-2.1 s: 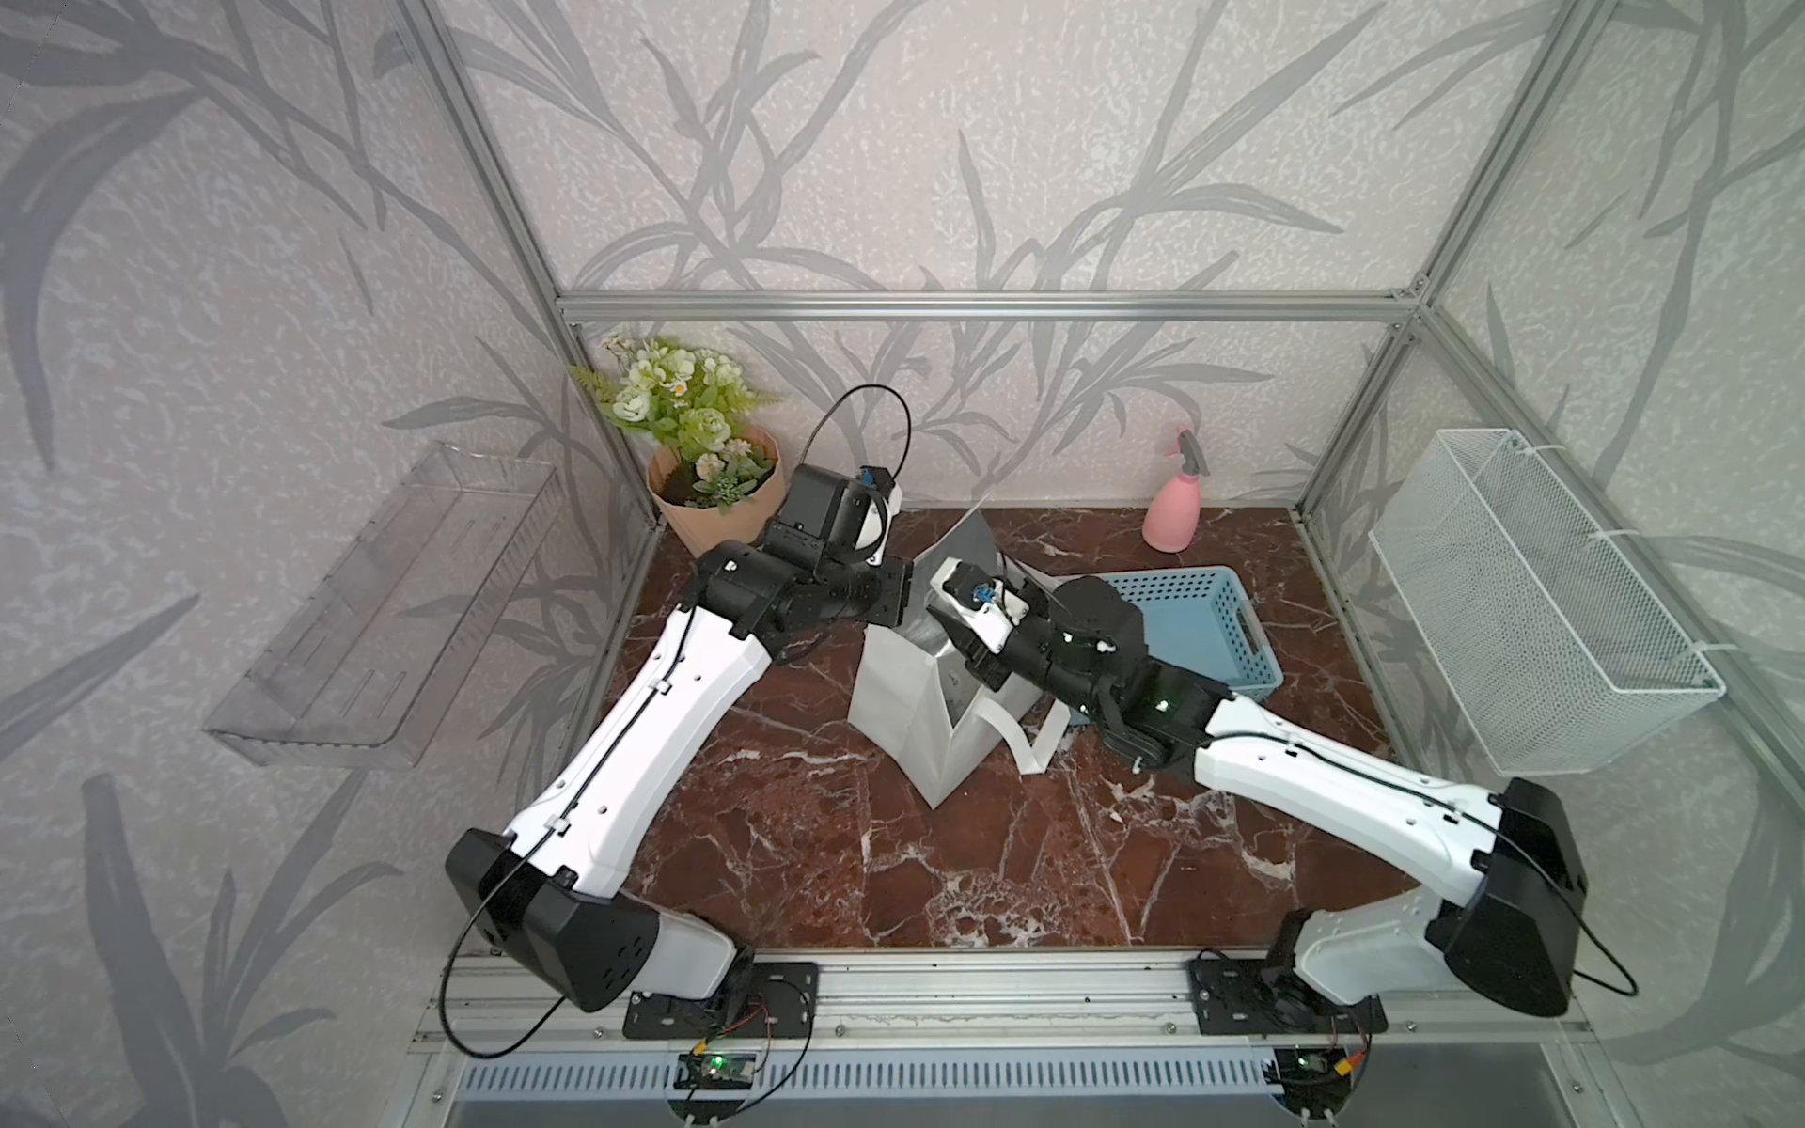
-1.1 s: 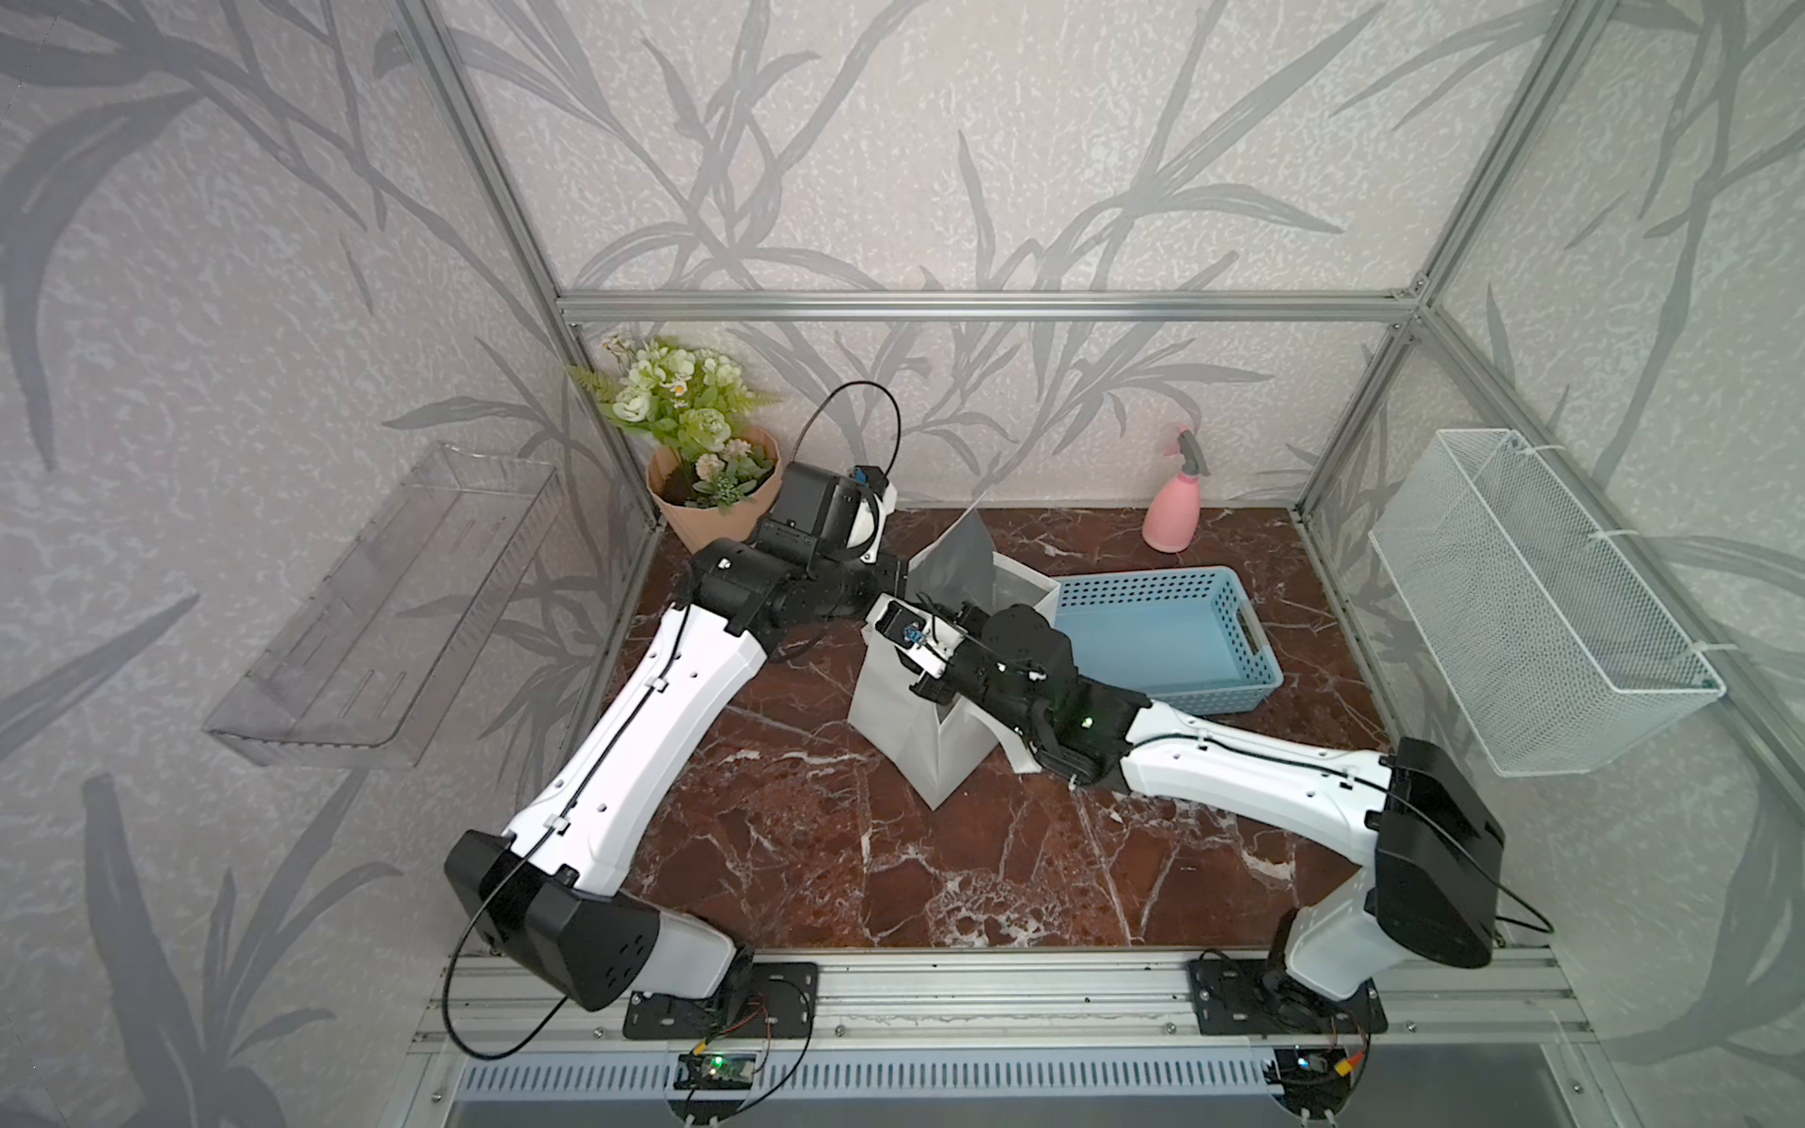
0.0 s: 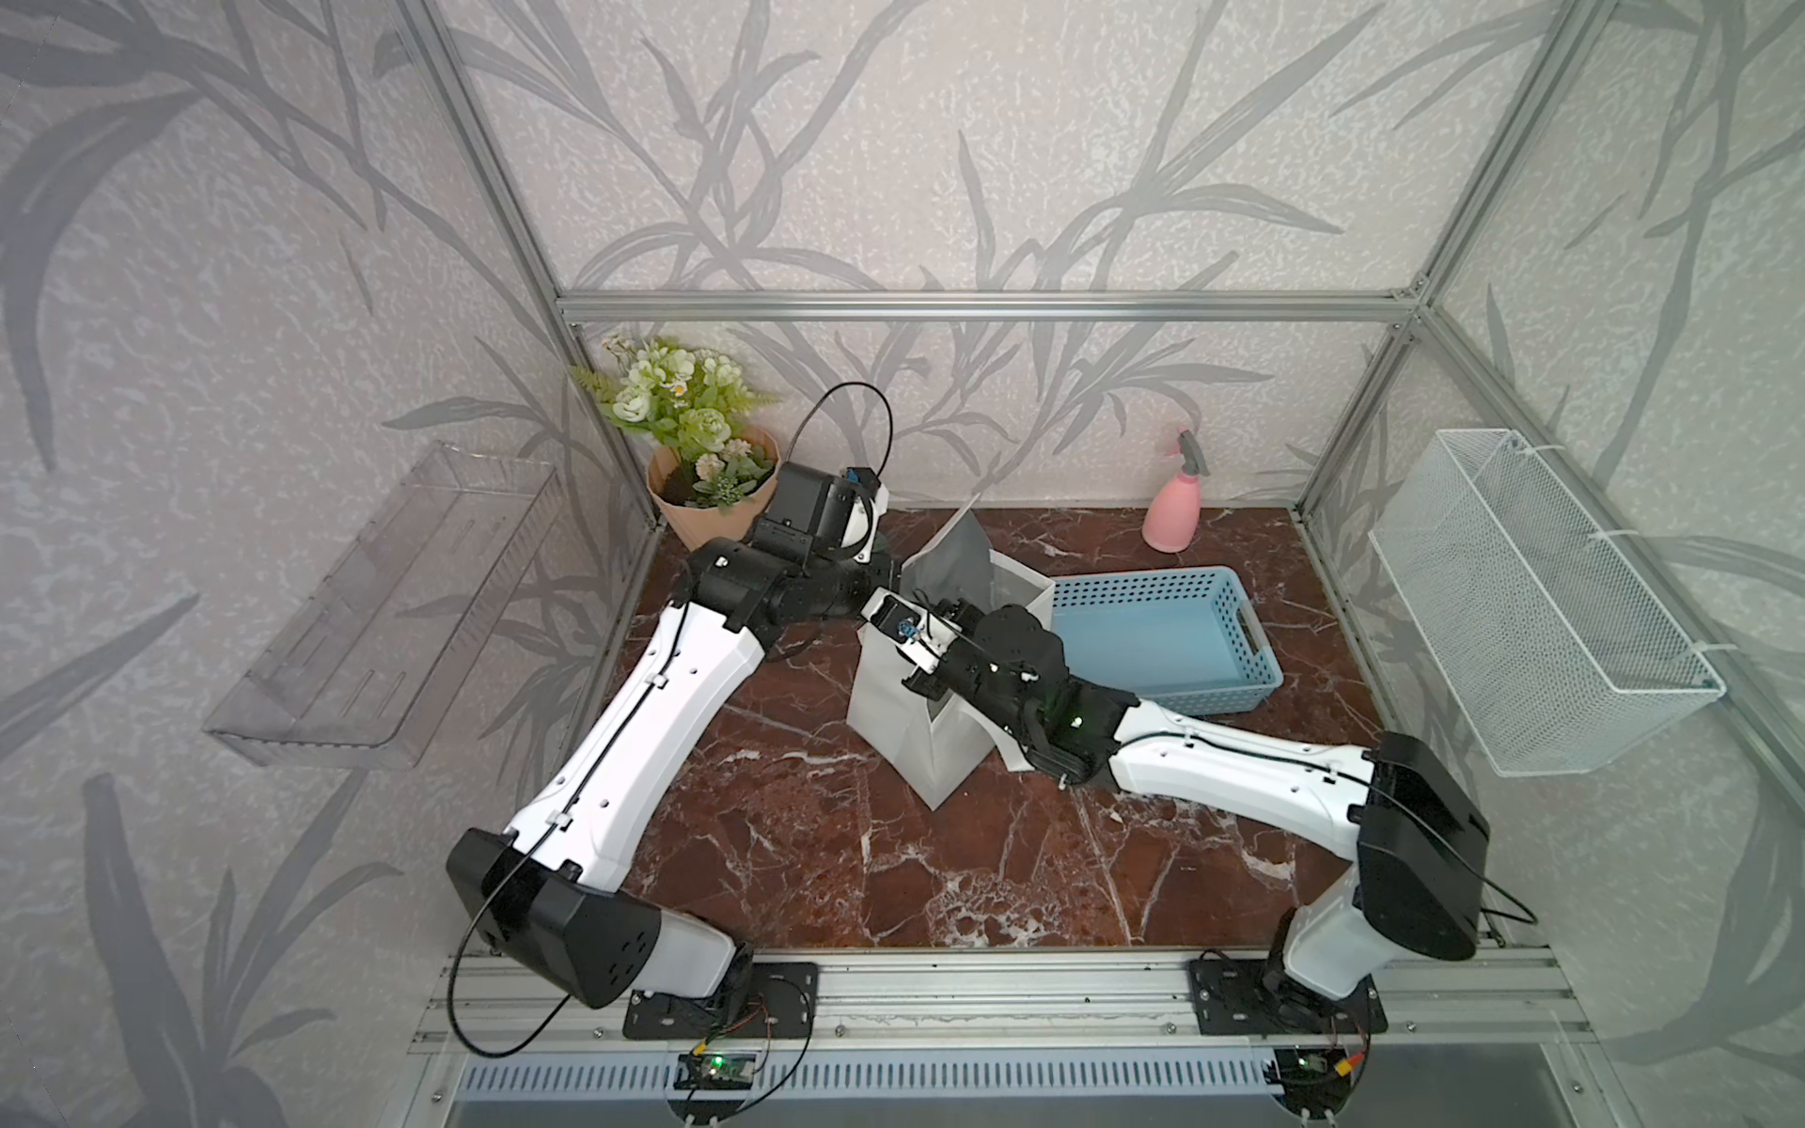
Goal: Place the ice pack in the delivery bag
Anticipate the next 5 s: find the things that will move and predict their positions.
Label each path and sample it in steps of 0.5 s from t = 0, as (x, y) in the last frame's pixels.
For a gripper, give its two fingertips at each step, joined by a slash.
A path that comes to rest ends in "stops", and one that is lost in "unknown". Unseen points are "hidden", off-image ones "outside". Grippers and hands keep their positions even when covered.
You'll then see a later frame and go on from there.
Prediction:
thin white strip: hidden hidden hidden hidden hidden hidden (928, 601) (928, 601) (928, 601) hidden (962, 580)
robot's left gripper: (894, 587)/(895, 587) (893, 587)/(894, 587) (896, 586)/(897, 586) (898, 586)/(898, 586) (881, 583)/(906, 584) (867, 574)/(901, 575) (840, 551)/(890, 553) stops
robot's right gripper: (882, 612)/(890, 601) (877, 620)/(885, 608) (878, 616)/(887, 605) (884, 607)/(885, 606) (893, 603)/(894, 602) (931, 568)/(932, 567) (1076, 515)/(1077, 515) (1058, 532)/(1088, 518) (927, 609)/(955, 589) (913, 604)/(931, 592) (988, 556)/(989, 555)

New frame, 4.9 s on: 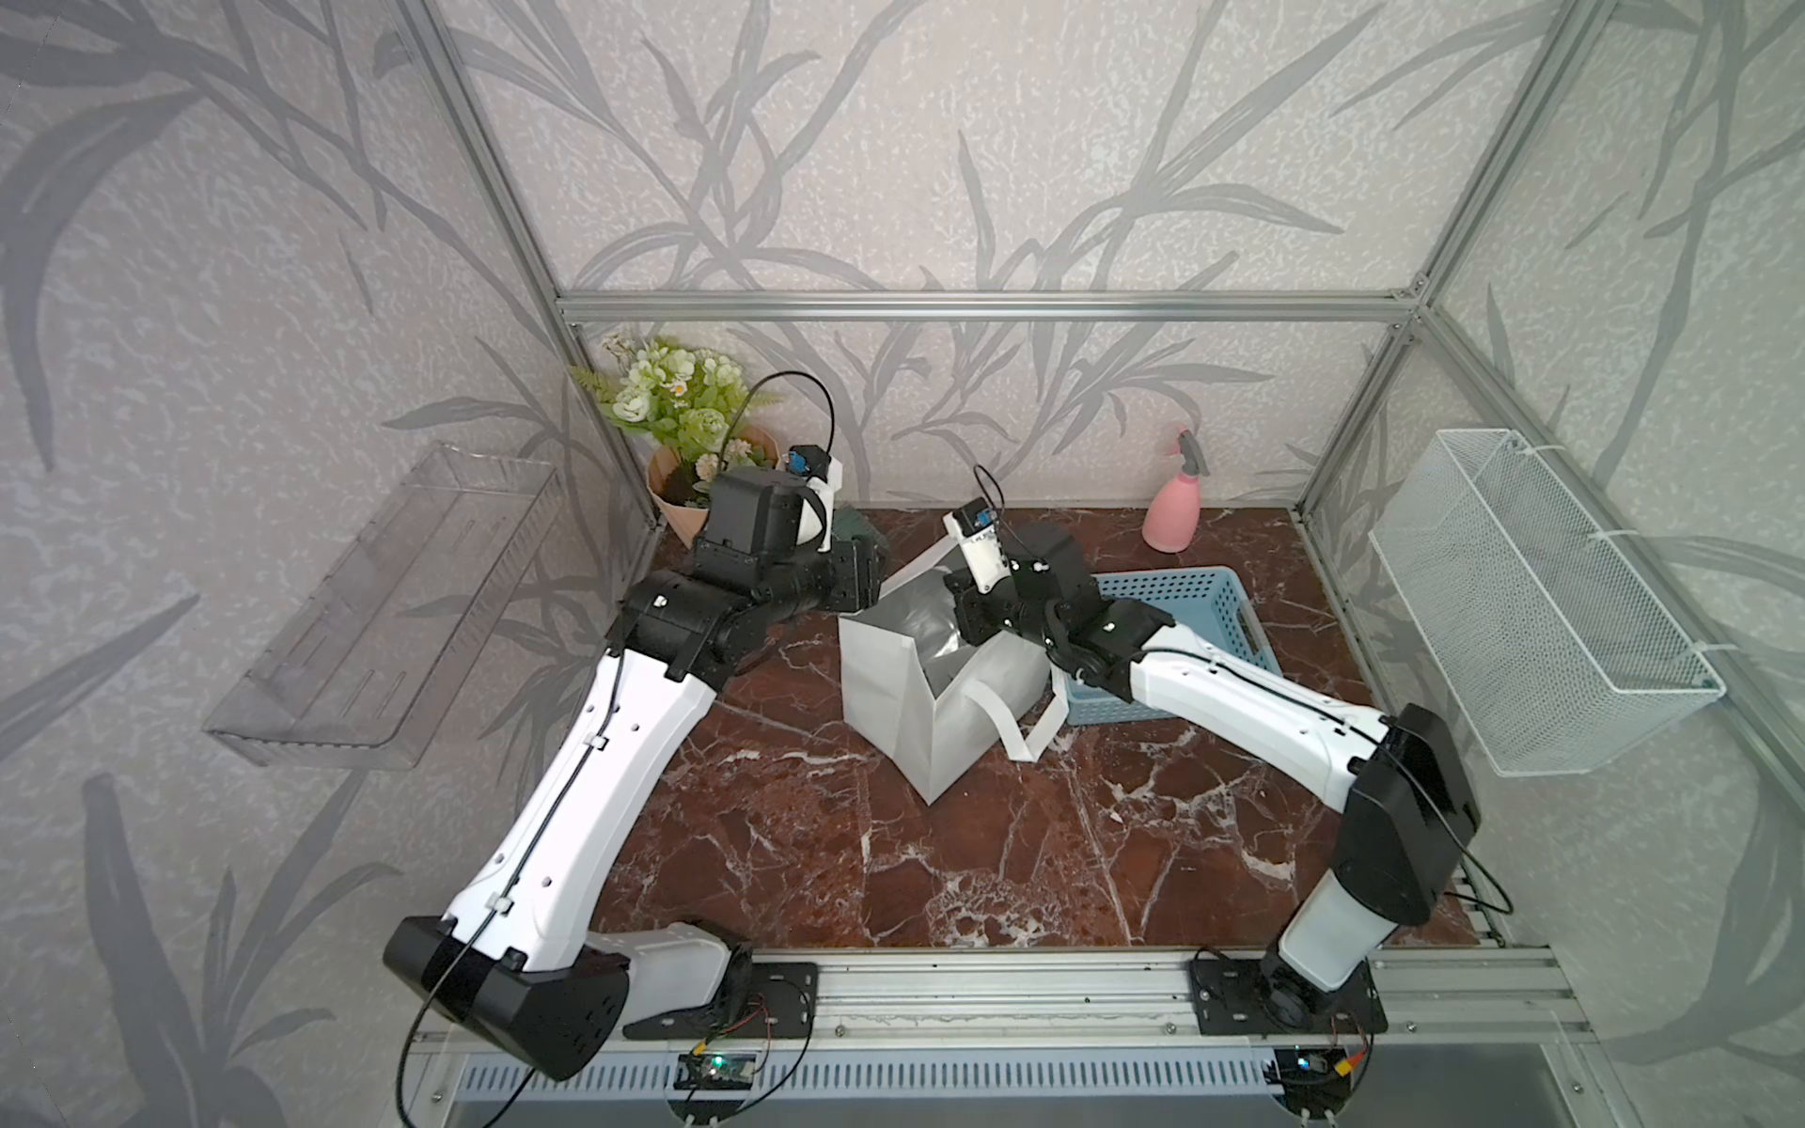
thin white strip: (922, 598) (1120, 510) (1224, 612) (1228, 714) (1231, 777) hidden (1238, 787) stops
robot's left gripper: (838, 555)/(887, 557) (839, 554)/(889, 556) (840, 556)/(890, 559) (811, 558)/(865, 560) (753, 590)/(825, 587) (776, 635)/(845, 648) (830, 631)/(888, 666) (859, 641)/(902, 677) (867, 651)/(912, 691) (871, 669)/(916, 706) (887, 671)/(929, 703)
robot's right gripper: (950, 577)/(951, 576) (1178, 511)/(1180, 511) (1263, 674)/(1264, 674) (1239, 755)/(1282, 785) (1219, 691)/(1273, 718) (1046, 704)/(1086, 688) (960, 692)/(988, 668) (955, 689)/(983, 664) (937, 675)/(966, 652) stops

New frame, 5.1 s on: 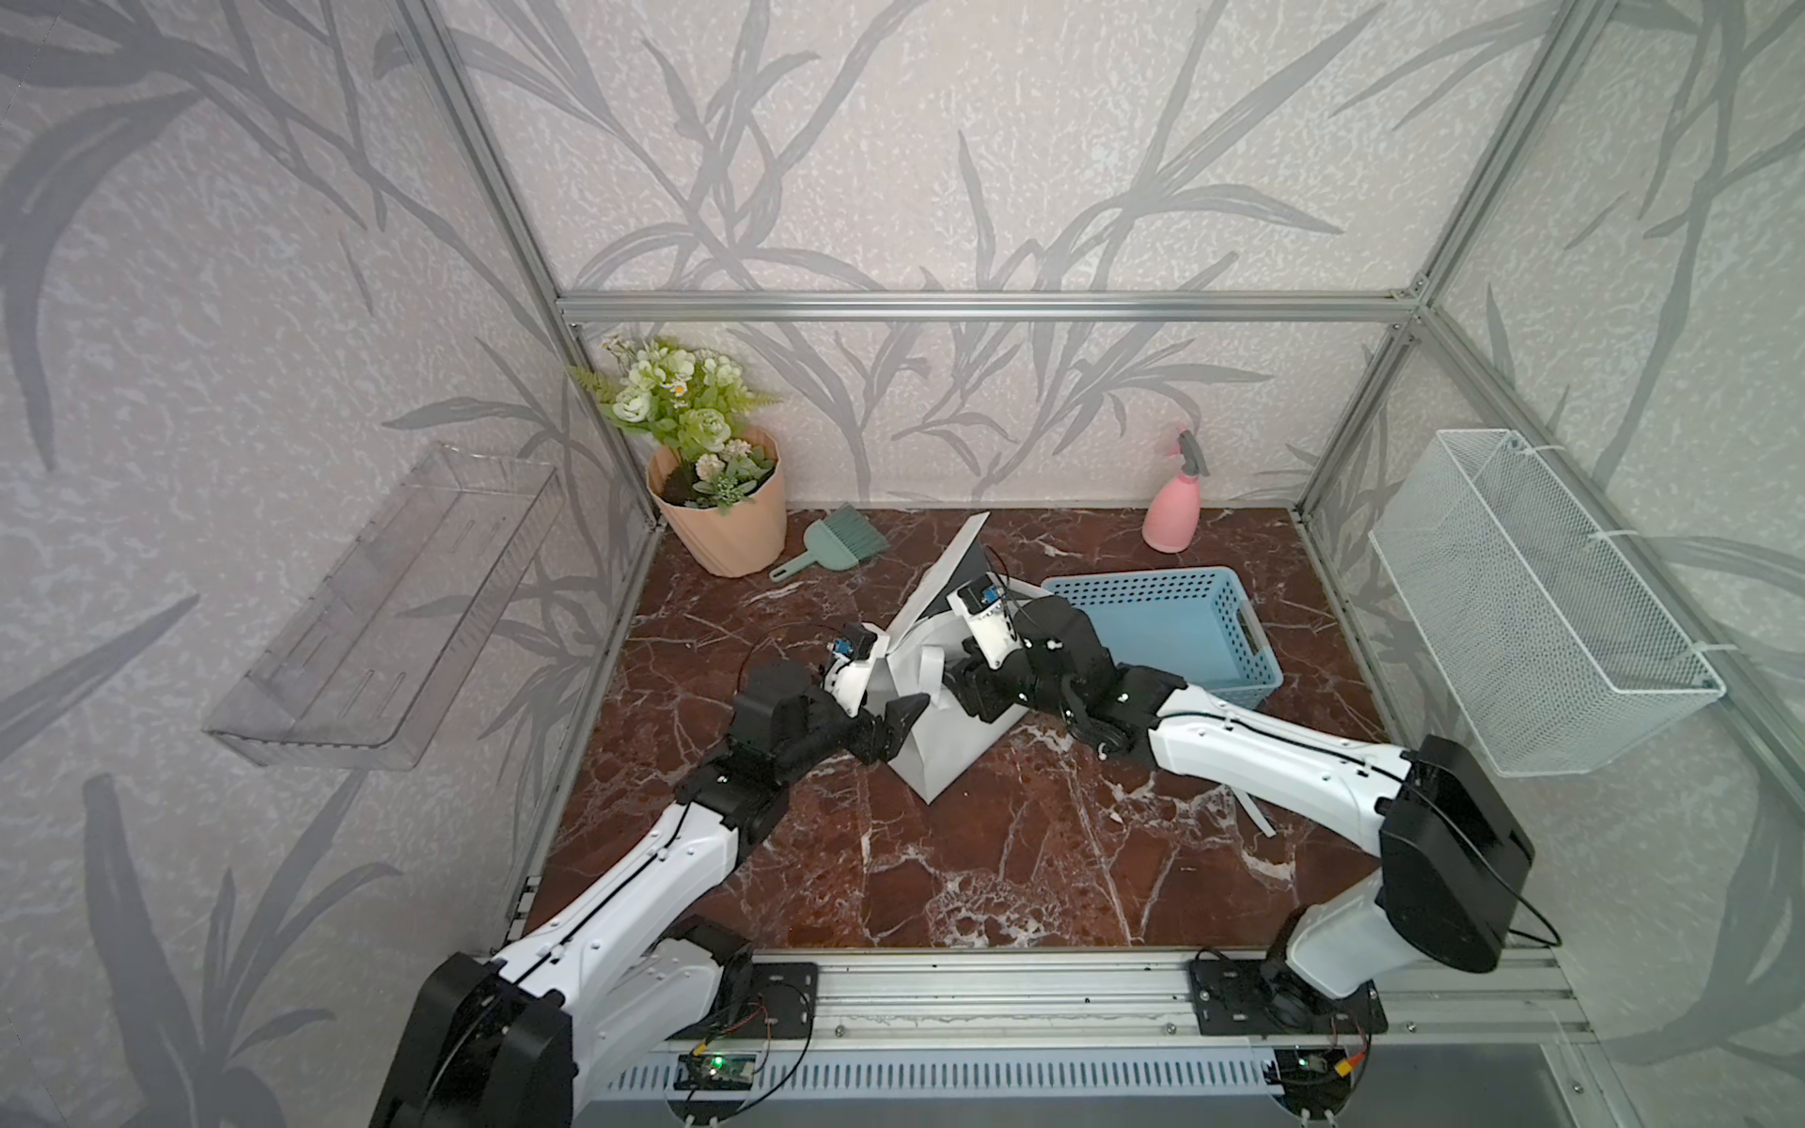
robot's left gripper: (886, 670)/(927, 700) (888, 670)/(910, 684) (884, 666)/(894, 672) (868, 654)/(869, 655) (883, 646)/(885, 647) stops
robot's right gripper: (933, 670)/(963, 647) (986, 678)/(1026, 648) (1023, 631)/(1052, 611) (1006, 643)/(1007, 642) (998, 711)/(1011, 695) (1026, 674)/(1071, 633) (1023, 646)/(1060, 605) (1014, 610)/(1043, 568) (1021, 608)/(1047, 563) (1012, 613)/(1027, 571) (1015, 629)/(1025, 599)

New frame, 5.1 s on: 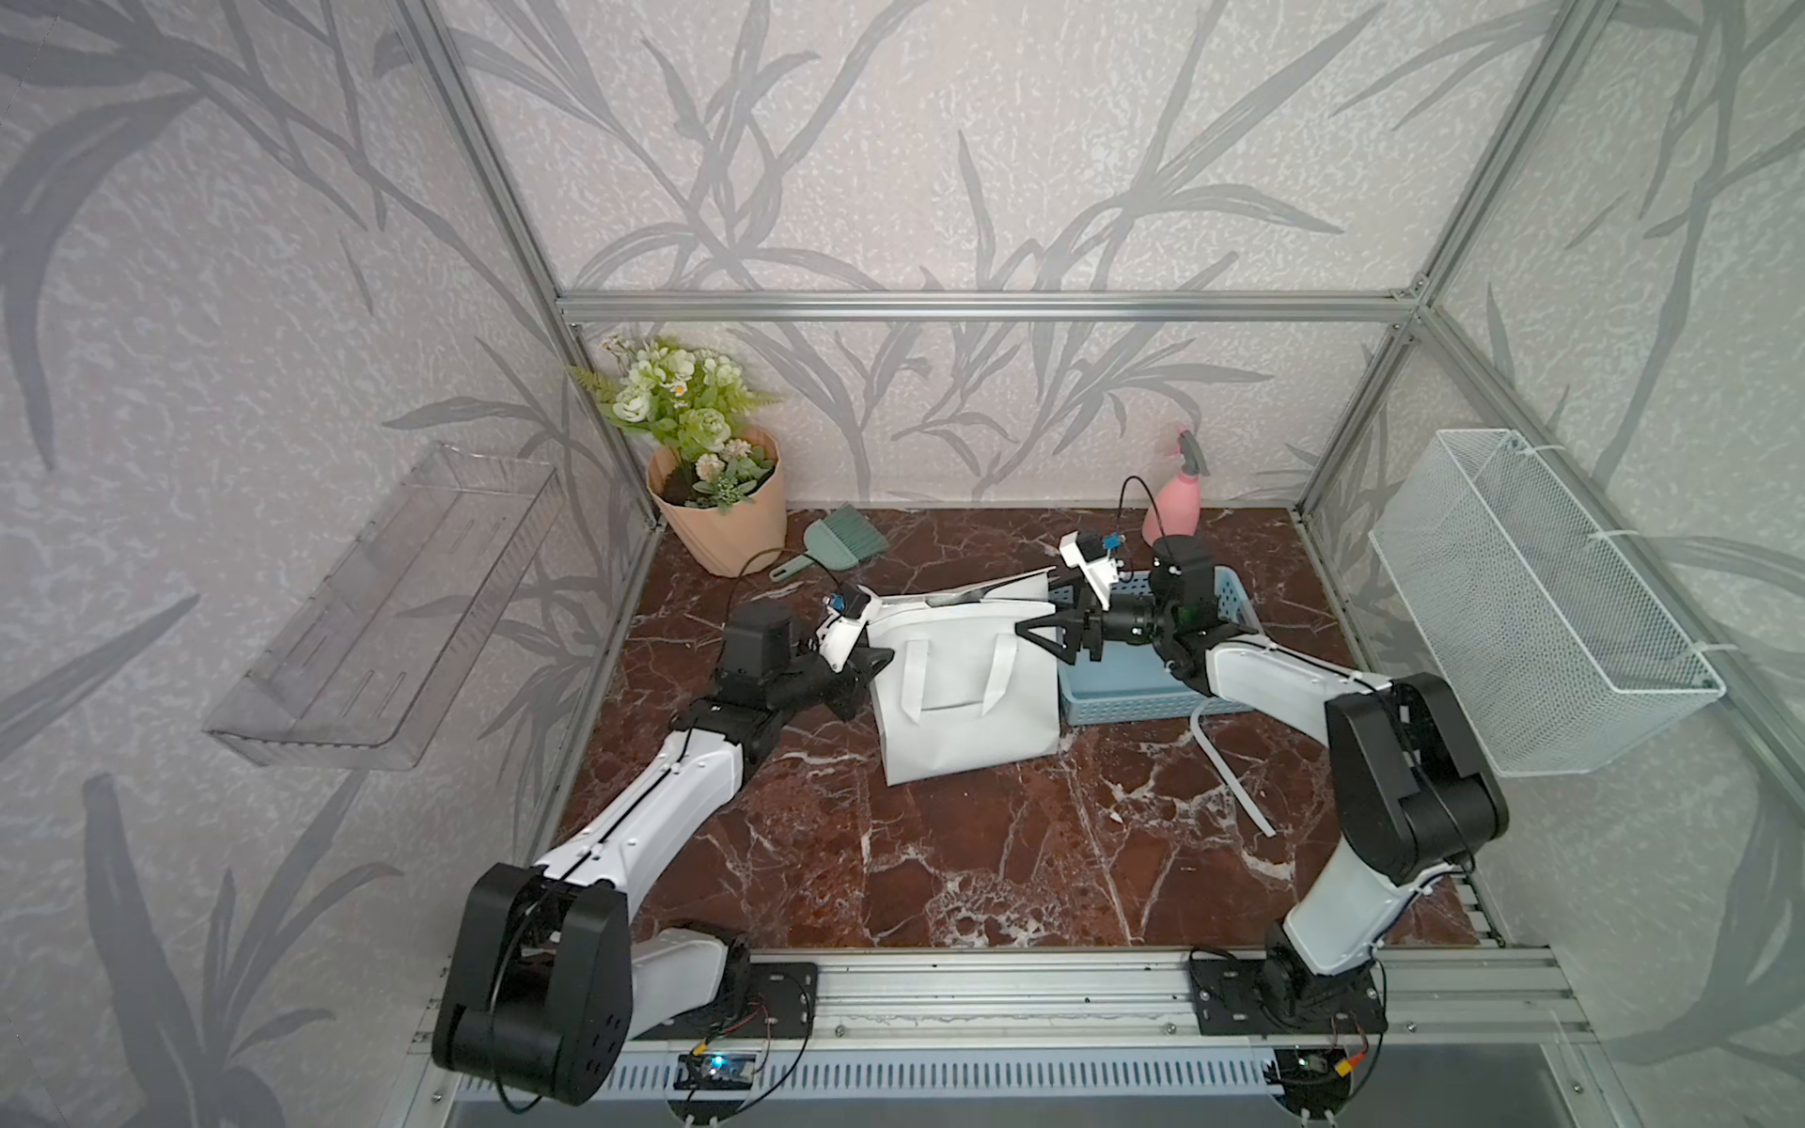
robot's left gripper: (888, 651)/(894, 656) (884, 657)/(893, 665) (888, 661)/(889, 663) (882, 657)/(892, 665) (835, 567)/(869, 583) (886, 520)/(917, 534) (924, 576)/(949, 593) (932, 581)/(958, 602) (930, 579)/(959, 603) (927, 590)/(955, 615) (926, 597)/(950, 619)

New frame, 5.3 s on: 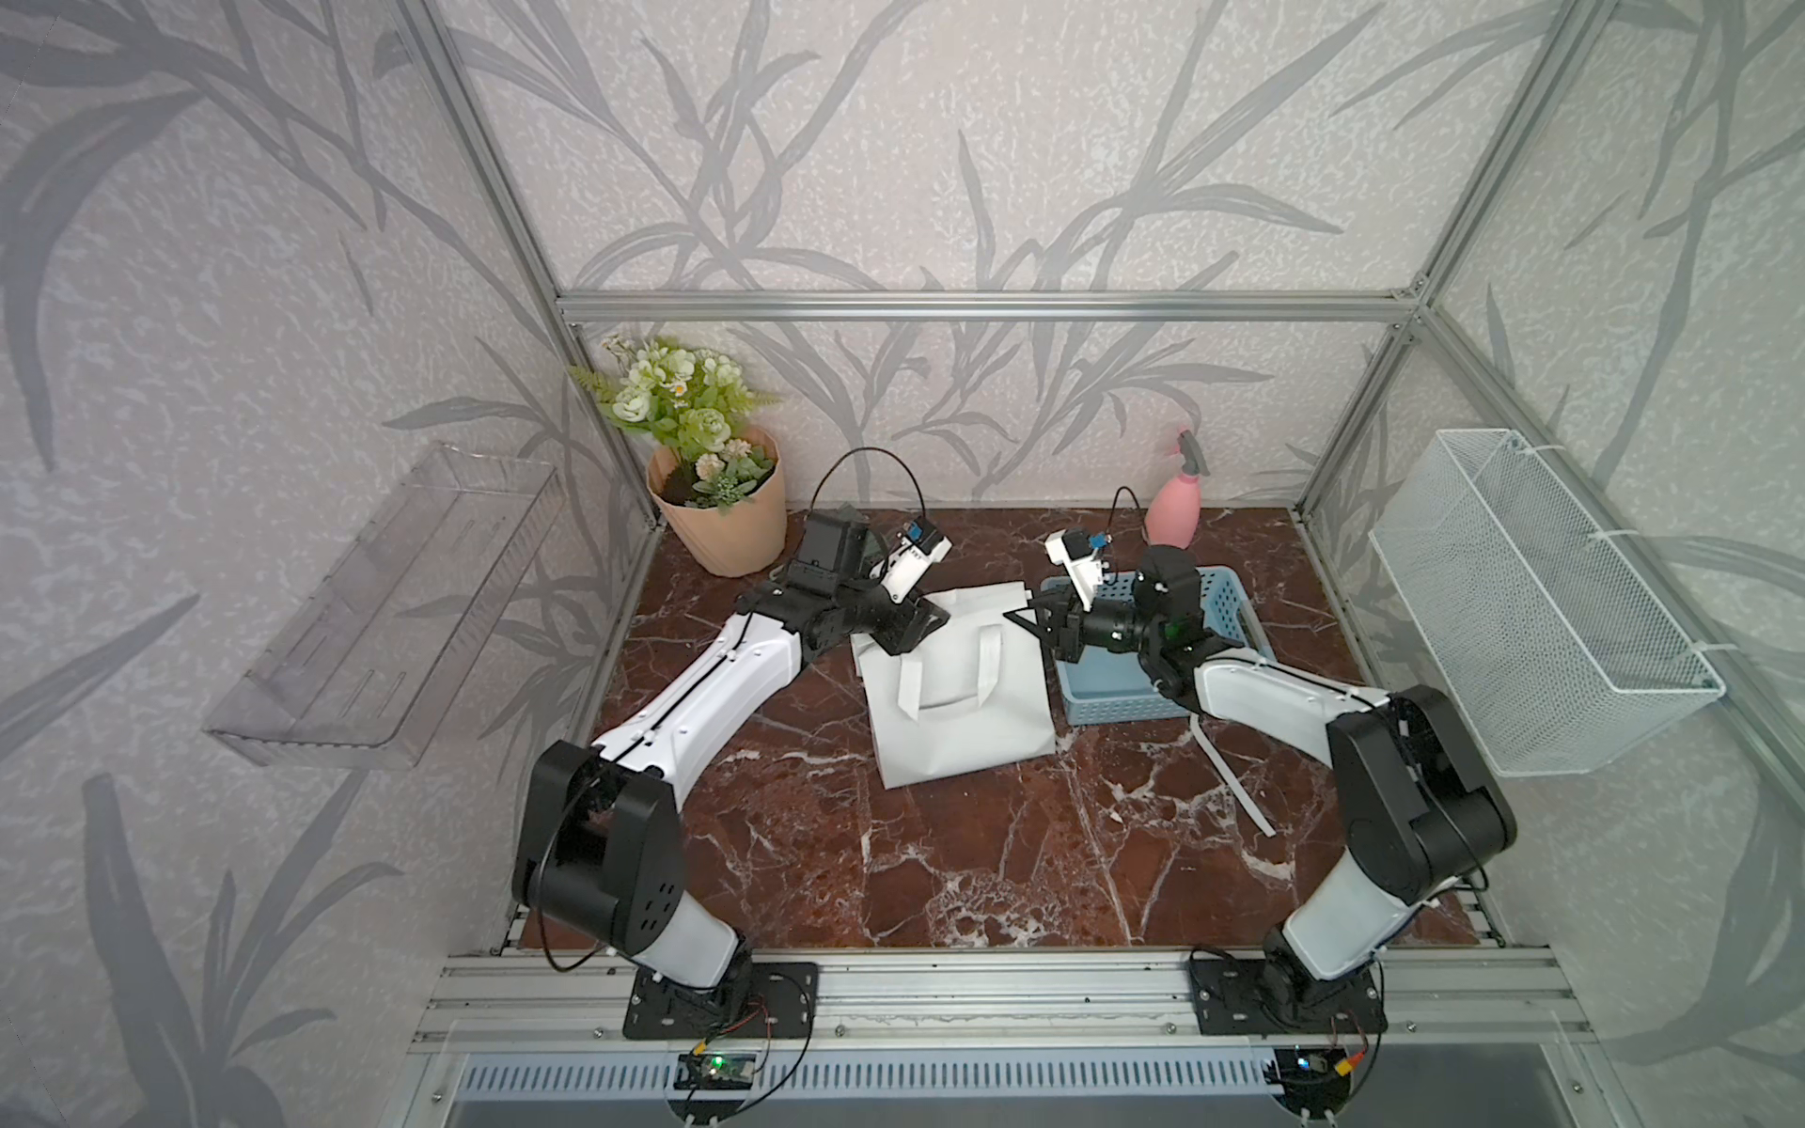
robot's left gripper: (925, 597)/(948, 620) (926, 600)/(945, 620) (927, 600)/(948, 621) (926, 599)/(949, 622) (887, 610)/(926, 642) (857, 628)/(894, 653) (841, 628)/(860, 639) (851, 617)/(867, 626) stops
robot's right gripper: (1006, 610)/(1006, 609) (1025, 629)/(1043, 606) (998, 613)/(1019, 591) (1004, 617)/(1014, 609) (1004, 607)/(1009, 604) (1004, 605)/(1005, 604) (1004, 605)/(1004, 604) (1003, 606)/(1004, 605) (1009, 609)/(1022, 599) (929, 572)/(948, 545) (897, 615)/(911, 591)

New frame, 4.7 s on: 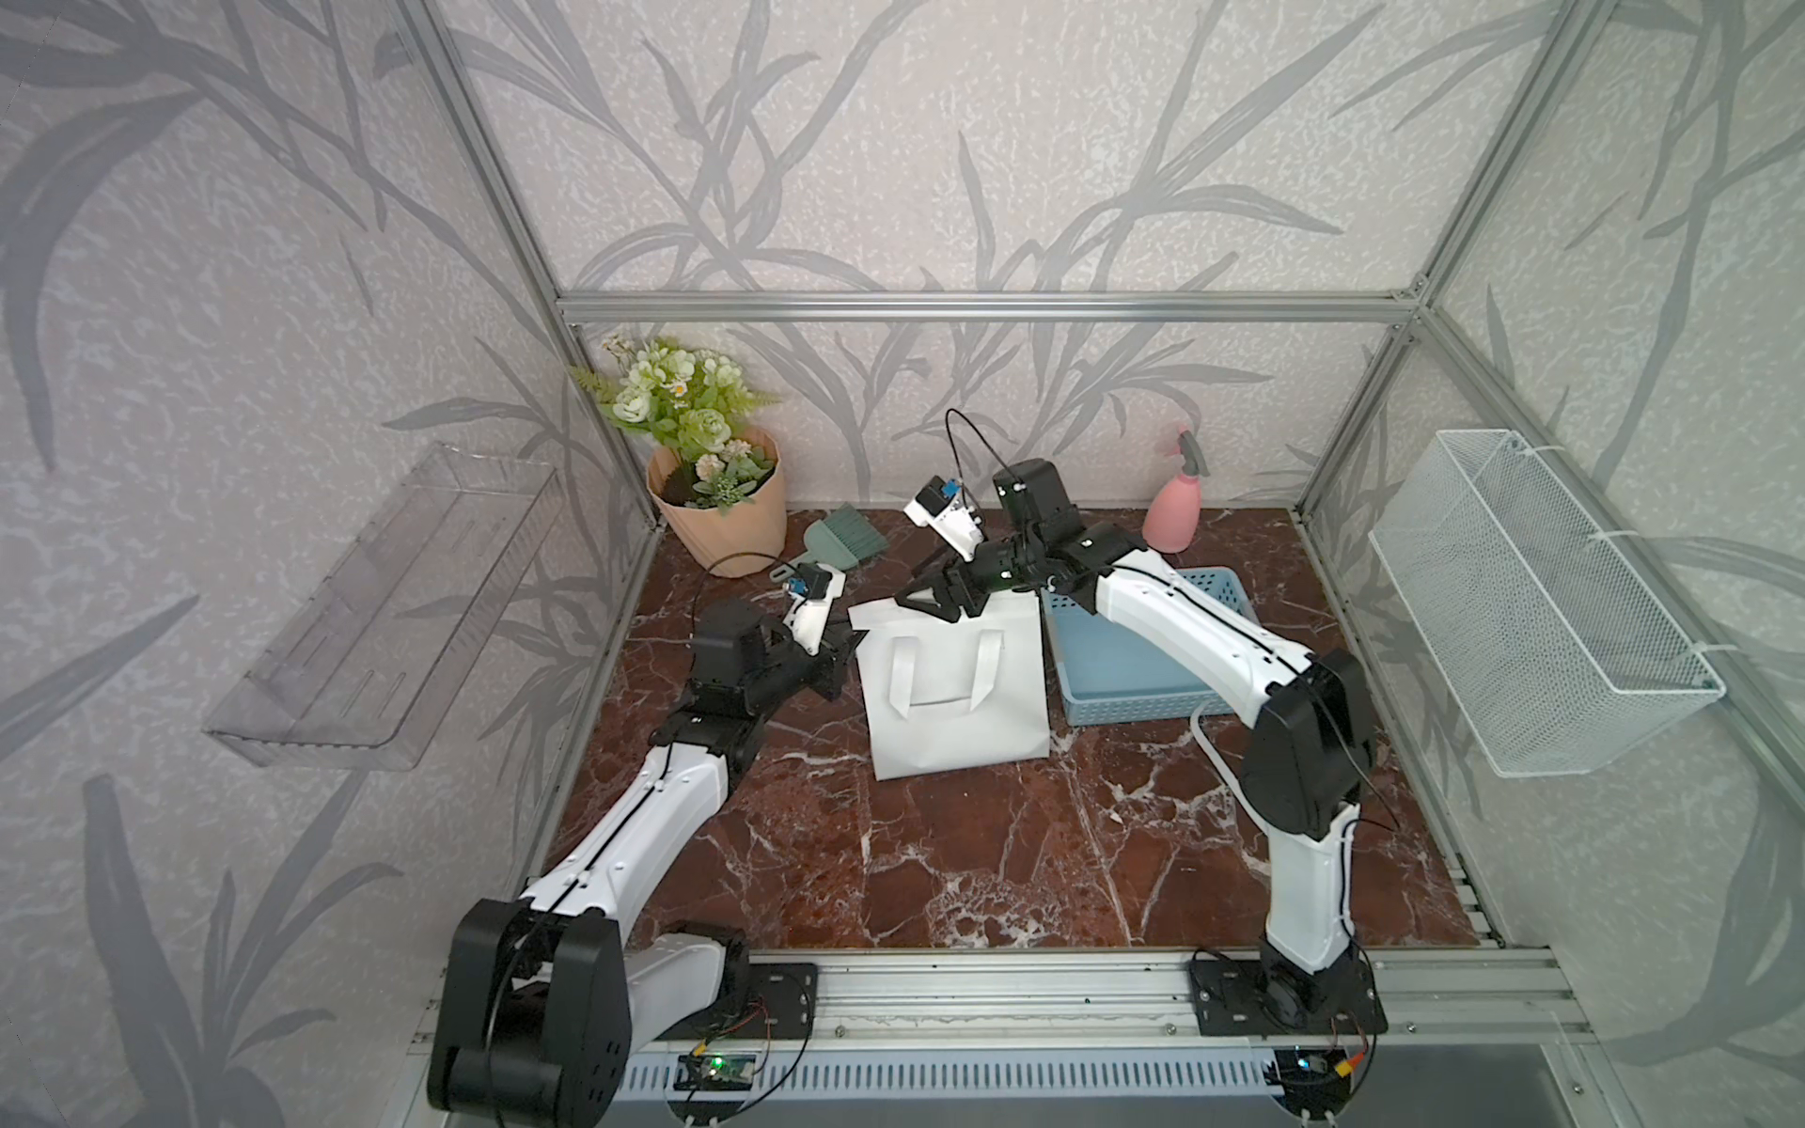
robot's left gripper: (864, 622)/(869, 625) (864, 626)/(870, 629) (851, 623)/(869, 633) (816, 600)/(849, 615) (864, 618)/(887, 632) (884, 625)/(887, 628) (880, 622)/(890, 631) (890, 568)/(917, 593) (967, 587)/(987, 616) (978, 615)/(980, 618) (898, 598)/(899, 598)
robot's right gripper: (898, 597)/(914, 572) (900, 628)/(910, 603) (908, 632)/(909, 625) (911, 632)/(911, 629) (912, 634)/(912, 631) (948, 656)/(954, 628) (988, 636)/(989, 635) (988, 633)/(1006, 600) (1059, 608)/(1103, 572) stops

